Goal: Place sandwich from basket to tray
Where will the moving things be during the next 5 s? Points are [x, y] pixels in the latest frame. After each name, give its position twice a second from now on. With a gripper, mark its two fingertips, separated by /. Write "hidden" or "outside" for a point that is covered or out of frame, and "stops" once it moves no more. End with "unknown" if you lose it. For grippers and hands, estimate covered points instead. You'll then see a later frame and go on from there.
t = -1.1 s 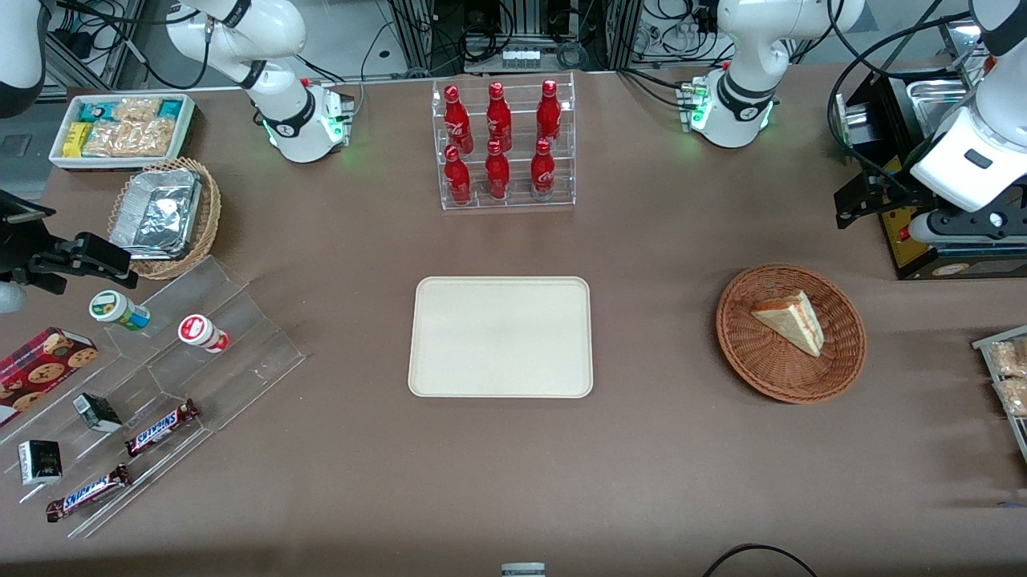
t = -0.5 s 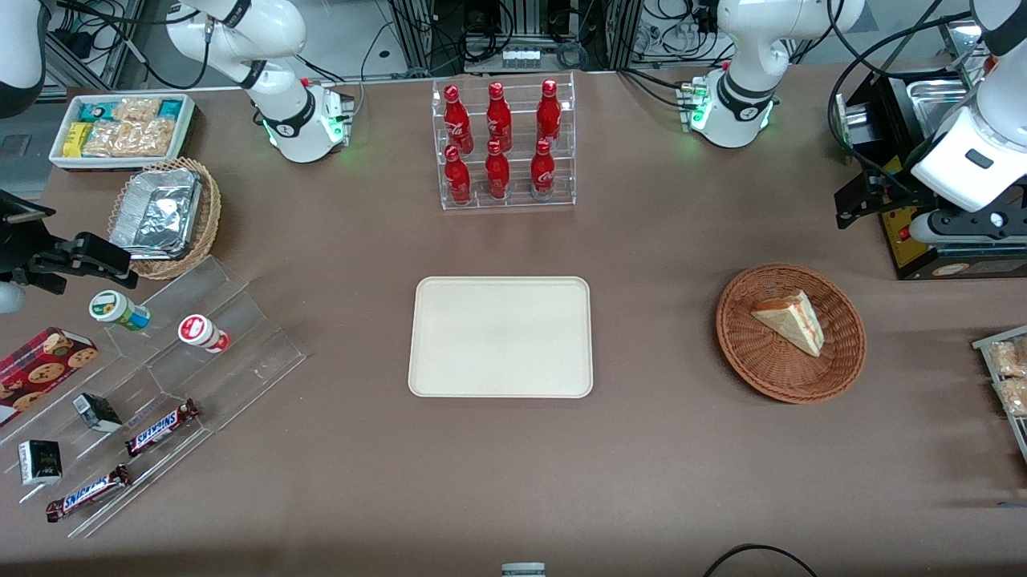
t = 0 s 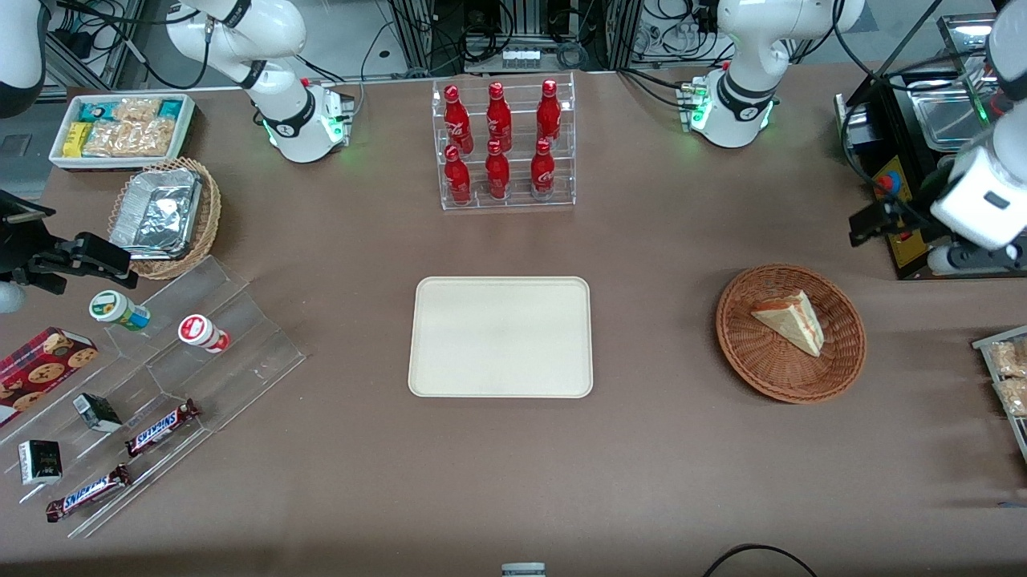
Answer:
triangular sandwich: [791, 322] [791, 322] [791, 322] [791, 322] [791, 322] [787, 324] [767, 335] [736, 345] [646, 348] [578, 349] [559, 347]
gripper: [855, 241]/[920, 236] [836, 299]/[891, 284] [809, 337]/[846, 308] [817, 344]/[836, 308] [798, 334]/[816, 299] [780, 332]/[799, 298] [779, 325]/[789, 308] [723, 337]/[736, 327] [626, 337]/[639, 332] [560, 328]/[574, 325] [543, 327]/[557, 327]

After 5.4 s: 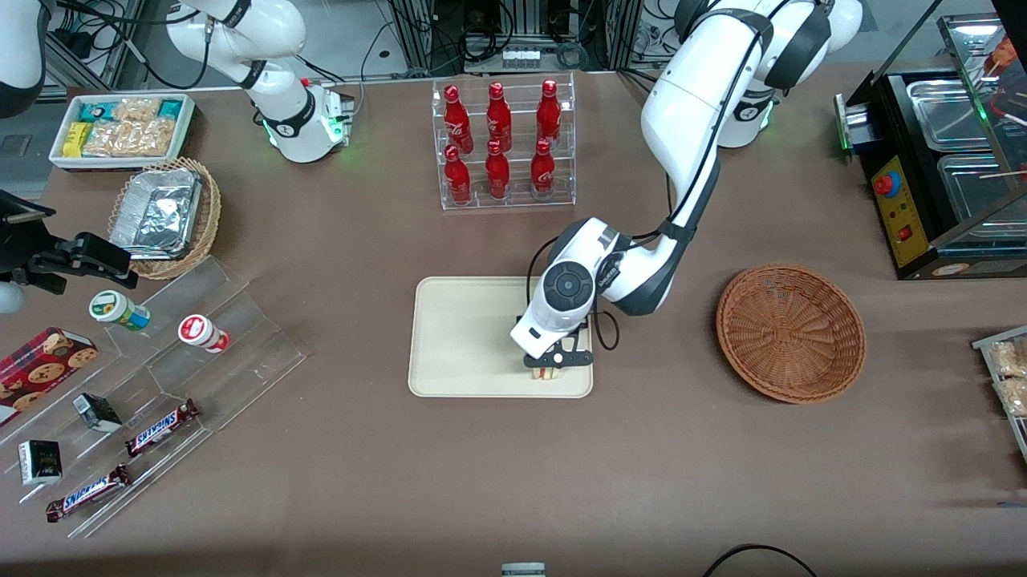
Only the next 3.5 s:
gripper: [541, 332]/[555, 331] [534, 336]/[564, 333] [596, 345]/[644, 334] [727, 349]/[777, 327] [819, 277]/[877, 262] [860, 231]/[924, 220] [861, 222]/[931, 215] [854, 221]/[922, 216]

